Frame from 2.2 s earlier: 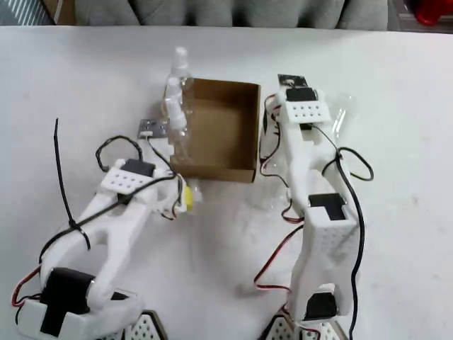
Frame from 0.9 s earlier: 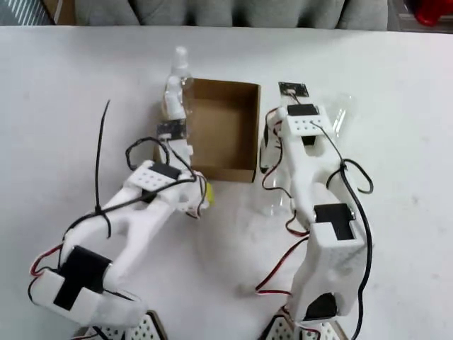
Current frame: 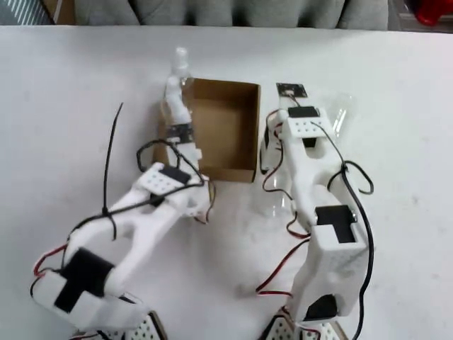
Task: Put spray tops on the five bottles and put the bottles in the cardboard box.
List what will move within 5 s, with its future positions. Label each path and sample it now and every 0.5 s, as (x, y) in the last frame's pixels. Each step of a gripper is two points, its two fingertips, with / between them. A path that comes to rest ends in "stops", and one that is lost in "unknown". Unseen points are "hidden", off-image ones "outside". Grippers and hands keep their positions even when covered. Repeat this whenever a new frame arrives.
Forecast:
clear plastic bottle: (276, 186) (276, 193) (277, 188) (259, 173) (243, 166) (231, 171) (218, 176) (210, 179) stops
white spray top: hidden hidden (172, 177) (148, 136) (141, 106) (158, 93) (175, 79) (187, 76) (193, 91) (200, 116) (206, 142)
left gripper: (192, 181)/(206, 185) (191, 193)/(205, 197) (173, 168)/(186, 170) (138, 117)/(160, 116) (123, 80)/(152, 78) (140, 66)/(172, 65) (156, 51)/(192, 53) (169, 47)/(205, 51) (174, 62)/(209, 64) (184, 93)/(216, 98) (195, 124)/(224, 131)
right gripper: (263, 172)/(290, 171) (263, 178)/(291, 177) (263, 177)/(293, 175) (244, 169)/(277, 163) (227, 166)/(261, 157) (213, 172)/(247, 159) (199, 178)/(233, 161) (190, 181)/(225, 162) stops

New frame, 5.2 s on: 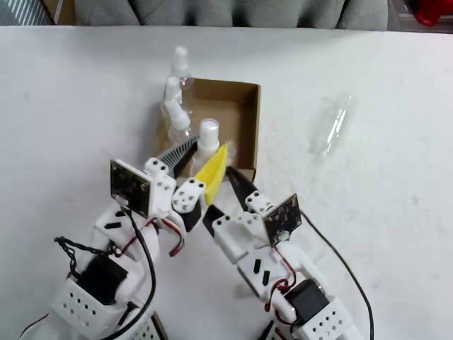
clear plastic bottle: (210, 179) (210, 179) (217, 176) (235, 164) (244, 153) (232, 167) (234, 166) (244, 146) (245, 126) (245, 107) (246, 95)
white spray top: (209, 152) (210, 154) (219, 151) (244, 140) (260, 132) (244, 141) (243, 137) (255, 119) (254, 100) (253, 81) (254, 70)
left gripper: (199, 137)/(226, 144) (190, 139)/(227, 152) (176, 146)/(214, 160) (189, 171)/(209, 178) (237, 204)/(241, 209) (251, 209)/(255, 215) (247, 208)/(250, 213) (231, 209)/(233, 212) (193, 205)/(196, 207) (155, 200)/(159, 201) (132, 198)/(137, 198)
right gripper: (190, 181)/(225, 162) (190, 181)/(225, 162) (198, 176)/(234, 160) (221, 159)/(259, 150) (234, 145)/(273, 138) (217, 161)/(256, 150) (217, 160)/(255, 148) (227, 138)/(266, 130) (228, 117)/(264, 111) (228, 97)/(262, 92) (230, 83)/(262, 80)

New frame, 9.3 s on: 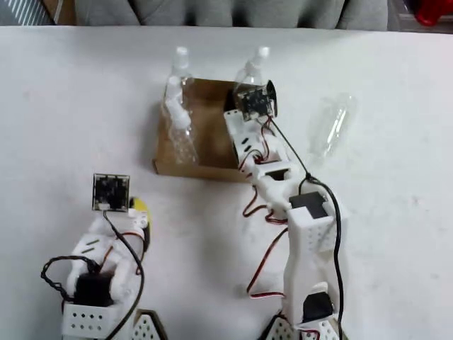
right gripper: (230, 89)/(270, 80) (230, 89)/(269, 78) (229, 92)/(268, 79) (230, 94)/(268, 81) (231, 96)/(270, 81) (231, 96)/(270, 83) (231, 97)/(271, 84) (243, 104)/(283, 92) (262, 114)/(304, 104) (282, 124)/(324, 116) (319, 140)/(330, 140)

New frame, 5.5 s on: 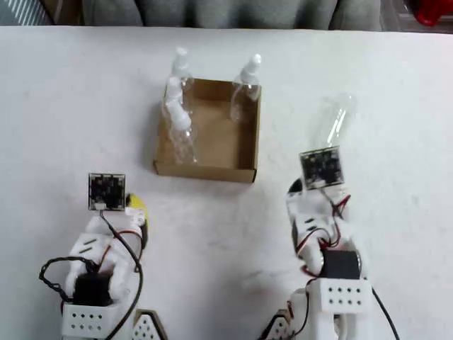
white spray top: (269, 280) (269, 280) hidden hidden hidden hidden hidden hidden hidden (213, 237) (213, 237)
right gripper: (300, 178)/(309, 176) (275, 227)/(282, 222) (266, 257)/(274, 247) (259, 283)/(267, 270) (258, 281)/(264, 270) (242, 248)/(251, 238) (223, 227)/(236, 217) (258, 208)/(274, 202) (294, 190)/(311, 187) (324, 171)/(344, 171) (334, 149)/(355, 150)

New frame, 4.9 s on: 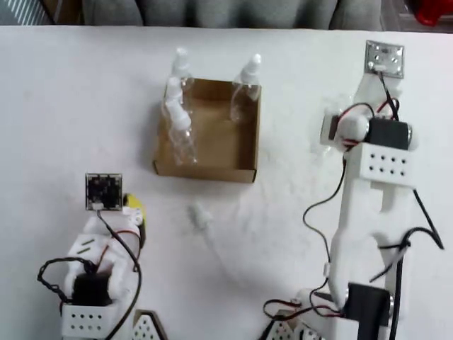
clear plastic bottle: (335, 127) (335, 127) (335, 127) hidden (361, 135) (384, 144) hidden hidden hidden hidden hidden
left gripper: (126, 194)/(130, 194) (125, 192)/(130, 192) (125, 191)/(144, 191) stops
right gripper: (334, 152)/(355, 153) (332, 135)/(356, 138) (332, 120)/(357, 124) (323, 125)/(345, 115) (344, 132)/(367, 118) (373, 144)/(396, 130) (409, 160)/(430, 144) (417, 182)/(434, 162) (416, 185)/(422, 163) (416, 189)/(410, 165) (415, 191)/(401, 166)

